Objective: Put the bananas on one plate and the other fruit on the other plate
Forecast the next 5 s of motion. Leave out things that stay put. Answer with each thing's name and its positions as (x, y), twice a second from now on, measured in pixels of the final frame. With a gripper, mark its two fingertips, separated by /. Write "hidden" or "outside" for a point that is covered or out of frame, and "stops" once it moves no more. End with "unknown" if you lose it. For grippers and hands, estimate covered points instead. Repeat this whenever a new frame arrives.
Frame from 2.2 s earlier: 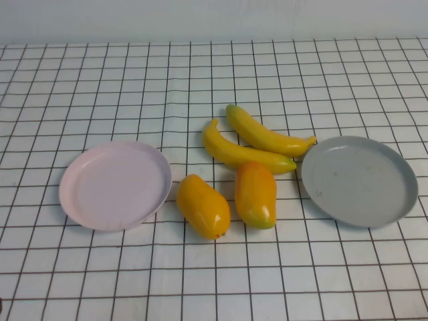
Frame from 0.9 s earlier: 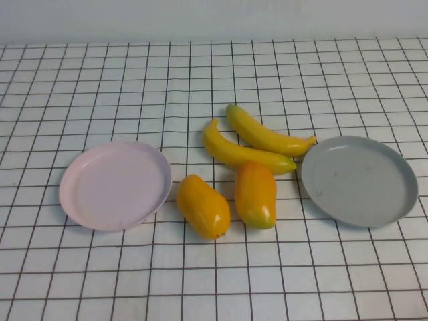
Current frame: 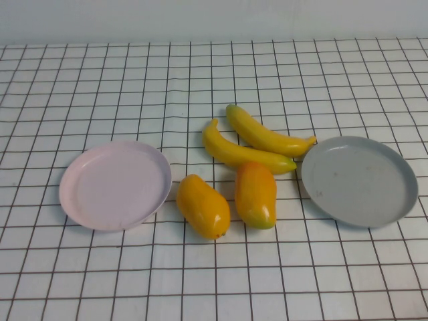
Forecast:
orange mango: (203, 206) (203, 206) (203, 206) (203, 206) (203, 206) (207, 206) (206, 202) (156, 174) (112, 177) (108, 186) (110, 186)
robot's left gripper: outside outside (122, 194)/(122, 194) (185, 209)/(188, 211) (185, 202)/(228, 208) (189, 203)/(230, 203) (190, 213)/(224, 213) (162, 163)/(197, 172) (83, 177)/(121, 183) (90, 176)/(129, 184) (227, 174)/(263, 192)

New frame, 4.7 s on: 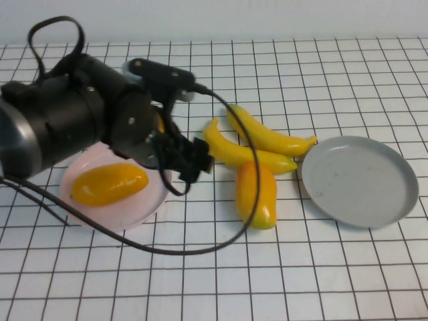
orange mango: (110, 184) (111, 188) (111, 187) (112, 187) (98, 188) (88, 188) hidden hidden hidden (88, 186) (88, 186)
orange mango with green tip: (255, 195) (255, 188) (224, 175) (192, 162) (157, 164) (132, 171) hidden hidden hidden (130, 174) (130, 174)
robot's left gripper: (155, 153)/(194, 168) (229, 191)/(263, 209) (241, 196)/(268, 209) (205, 160)/(233, 174) (119, 187)/(149, 196) (113, 175)/(145, 183) (107, 144)/(127, 150) (148, 171)/(149, 172) (65, 201)/(66, 201) (76, 218)/(76, 218) outside

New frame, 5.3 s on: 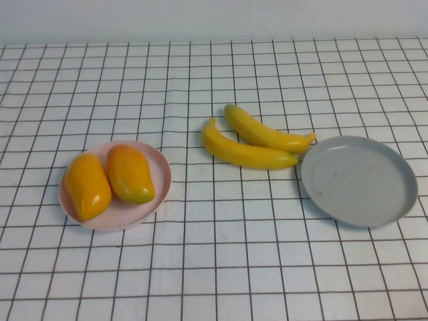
robot's right gripper: outside outside outside outside outside outside outside outside outside outside (346, 130)/(353, 124)

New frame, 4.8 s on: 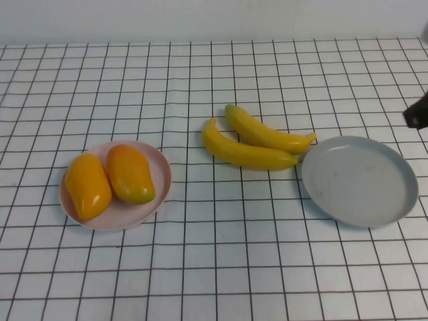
yellow banana: (245, 151) (245, 151) (245, 151) (265, 147) (351, 133) (390, 168) (363, 178) (357, 180) stops
yellow banana: (265, 134) (265, 134) (265, 134) (276, 132) (276, 132) (276, 132) (276, 132) (276, 132) (277, 125) (298, 123) (376, 144)
robot's right gripper: (409, 120)/(409, 120) (274, 149)/(290, 127) (238, 167)/(251, 145) (234, 154)/(247, 144) (353, 156)/(372, 150) (368, 169)/(393, 164) (347, 151)/(379, 145) (285, 123)/(309, 112) (263, 143)/(282, 130) (282, 121)/(294, 112) (366, 164)/(380, 156)

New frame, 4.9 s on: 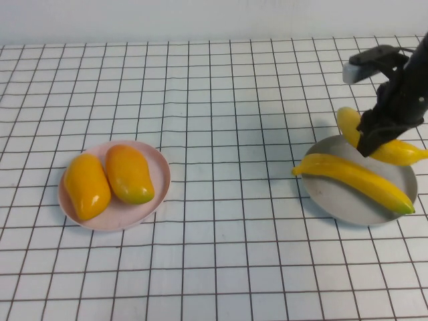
yellow banana: (376, 142) (373, 152) (366, 153) (372, 146) (377, 138) (371, 142) (365, 146) (360, 149) stops
robot's right gripper: (364, 154)/(378, 147) (363, 165)/(376, 156) (353, 174)/(375, 163) (370, 130)/(388, 125) (363, 153)/(380, 149) (364, 175)/(376, 165) (374, 176)/(391, 156) (383, 143)/(384, 143) (400, 101)/(400, 101) (422, 140)/(422, 140) (415, 154)/(415, 154)

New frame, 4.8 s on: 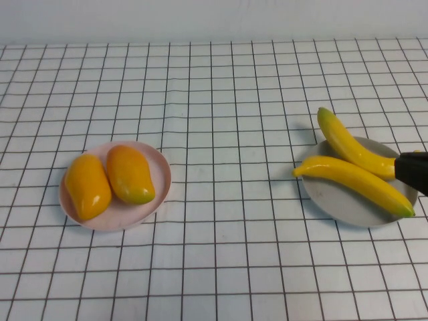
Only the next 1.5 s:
robot's right gripper: (404, 162)/(404, 162) outside outside outside

